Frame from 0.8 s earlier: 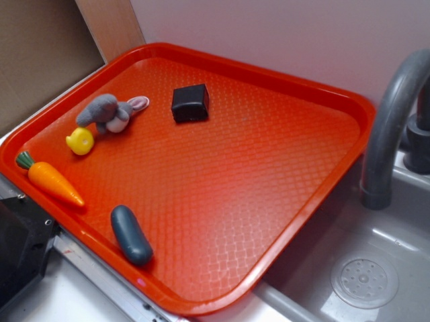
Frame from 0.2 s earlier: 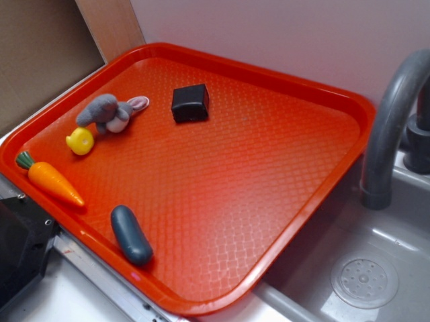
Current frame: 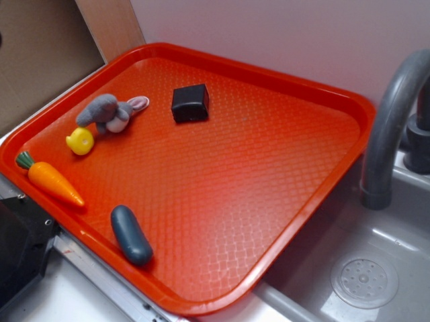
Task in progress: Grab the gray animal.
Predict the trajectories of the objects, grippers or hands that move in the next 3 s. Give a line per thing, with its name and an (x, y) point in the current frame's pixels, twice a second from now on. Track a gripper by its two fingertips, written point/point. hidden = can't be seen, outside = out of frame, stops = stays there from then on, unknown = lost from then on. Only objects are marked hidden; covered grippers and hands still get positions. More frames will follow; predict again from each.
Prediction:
gray plush rabbit: (110, 113) (110, 113) (110, 113) (110, 113) (110, 113) (92, 91) (75, 70)
robot's right gripper: outside (37, 35)/(54, 66) (73, 57)/(86, 91) (95, 77)/(107, 112) (105, 94)/(115, 128) (107, 102)/(115, 130) (78, 71)/(90, 92)

